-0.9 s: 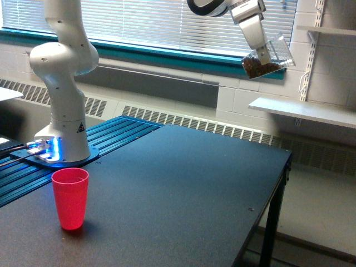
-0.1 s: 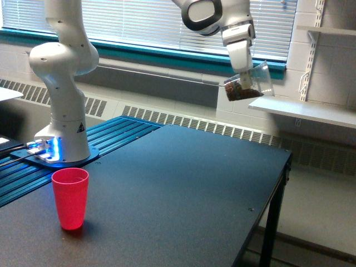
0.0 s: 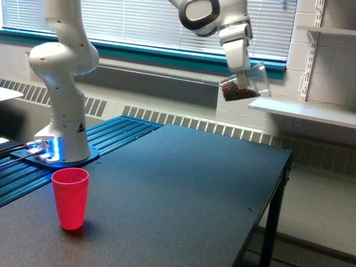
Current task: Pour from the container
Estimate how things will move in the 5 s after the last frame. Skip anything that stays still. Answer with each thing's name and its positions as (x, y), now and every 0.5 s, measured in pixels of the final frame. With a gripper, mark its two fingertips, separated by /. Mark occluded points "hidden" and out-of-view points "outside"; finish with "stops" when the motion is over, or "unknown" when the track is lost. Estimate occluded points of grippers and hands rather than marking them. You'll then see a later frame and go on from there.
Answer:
clear plastic cup: (245, 83) (217, 85) (188, 89) (164, 91) (144, 94) (120, 95) (102, 100) (88, 108) (73, 116) (63, 125) (55, 134)
brown almonds: (236, 92) (207, 94) (176, 97) (152, 97) (135, 100) (115, 100) (98, 105) (85, 111) (72, 118) (62, 125) (55, 131)
white robot gripper: (243, 88)/(246, 83) (211, 87)/(220, 84) (178, 91)/(192, 88) (149, 92)/(170, 91) (123, 95)/(151, 96) (101, 94)/(131, 97) (84, 97)/(115, 101) (70, 103)/(102, 106) (56, 109)/(89, 112) (45, 116)/(80, 119) (38, 123)/(73, 126)

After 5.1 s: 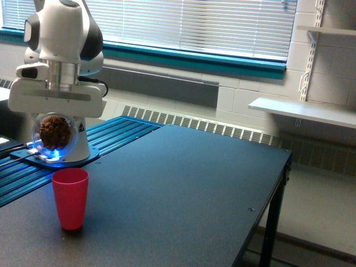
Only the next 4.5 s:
clear plastic cup: (55, 135) (61, 142) (67, 144) (71, 145) (71, 146) (71, 146) (71, 146) (72, 145) stops
brown almonds: (55, 132) (60, 139) (65, 143) (70, 146) (71, 150) (71, 156) (72, 165) (72, 181) (72, 205) (71, 215)
white robot gripper: (38, 125)/(73, 127) (44, 132)/(79, 134) (49, 135)/(83, 137) (53, 136)/(87, 138) (54, 137)/(87, 139) (54, 137)/(87, 139) (55, 136)/(88, 138) (56, 135)/(89, 137) stops

